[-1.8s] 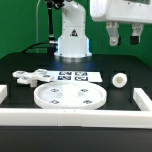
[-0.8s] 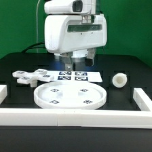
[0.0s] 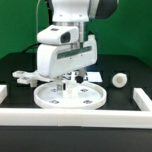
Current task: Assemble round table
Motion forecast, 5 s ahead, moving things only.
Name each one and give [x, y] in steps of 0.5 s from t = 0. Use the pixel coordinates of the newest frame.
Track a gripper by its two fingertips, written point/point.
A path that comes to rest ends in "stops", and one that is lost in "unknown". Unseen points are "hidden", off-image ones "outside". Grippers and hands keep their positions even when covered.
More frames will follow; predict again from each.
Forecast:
white round tabletop: [70, 95] [70, 95] [70, 95] [70, 95] [84, 98] [97, 100] [100, 101] stops
gripper: [63, 89]/[78, 83] [62, 95]/[77, 88] [64, 96]/[76, 90] [65, 95]/[75, 91] [80, 97]/[88, 92] [93, 100]/[101, 95] [97, 102]/[104, 96] [94, 96]/[106, 88] [94, 74]/[112, 71] [95, 74]/[115, 71] [98, 74]/[121, 73]

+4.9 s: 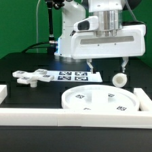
white cylindrical table leg: [119, 80] [119, 80] [119, 80] [119, 80] [119, 80] [119, 80] [119, 80] [116, 80] [115, 72] [115, 66] [115, 63]
gripper: [96, 73]/[119, 72] [104, 75]/[126, 75] [104, 74]/[125, 75] [104, 73]/[125, 74] [107, 74]/[129, 74] [108, 78]/[129, 79] [107, 81]/[128, 82] [112, 81]/[124, 82] [110, 77]/[123, 77] [110, 63]/[124, 61] [108, 66]/[123, 63]

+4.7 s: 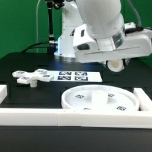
white cylindrical table leg: [116, 65] [115, 62] [112, 59] [108, 59] [105, 64] [102, 71] [101, 75] [100, 78] stops
gripper: [110, 66]/[124, 64] [107, 61]/[122, 58] [105, 62]/[121, 59] [99, 54]/[116, 53] [97, 58]/[113, 57] [93, 66]/[109, 65] [92, 70]/[108, 69] [92, 75]/[108, 74] [91, 75]/[109, 74] [88, 72]/[114, 70] [91, 63]/[117, 62]

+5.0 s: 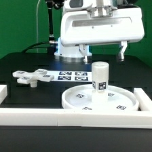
gripper: [91, 63]/[117, 62] [91, 65]/[117, 62] [89, 67]/[115, 62] [87, 69]/[113, 64] [87, 72]/[112, 67] [87, 73]/[110, 69] [92, 73]/[107, 70] [91, 72]/[107, 71] [92, 71]/[105, 72] [93, 70]/[103, 73] [98, 70]/[101, 73]

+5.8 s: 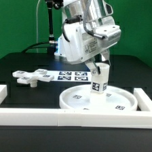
gripper: [105, 69]/[98, 74] [105, 68]/[102, 74] [99, 69]/[108, 74] [91, 70]/[112, 72] [88, 72]/[114, 70] [86, 73]/[112, 69] [85, 75]/[108, 70] [93, 76]/[107, 71] [94, 77]/[101, 72] [105, 79]/[98, 75] [105, 80]/[92, 76]

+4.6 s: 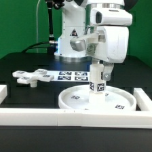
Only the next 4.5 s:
gripper: [105, 79]/[97, 75] [105, 81]/[92, 76] [102, 81]/[94, 77] [99, 81]/[97, 77] [96, 81]/[100, 77] [89, 81]/[101, 78] [89, 80]/[105, 79] [92, 80]/[108, 80] [95, 79]/[107, 81] [97, 79]/[106, 82]

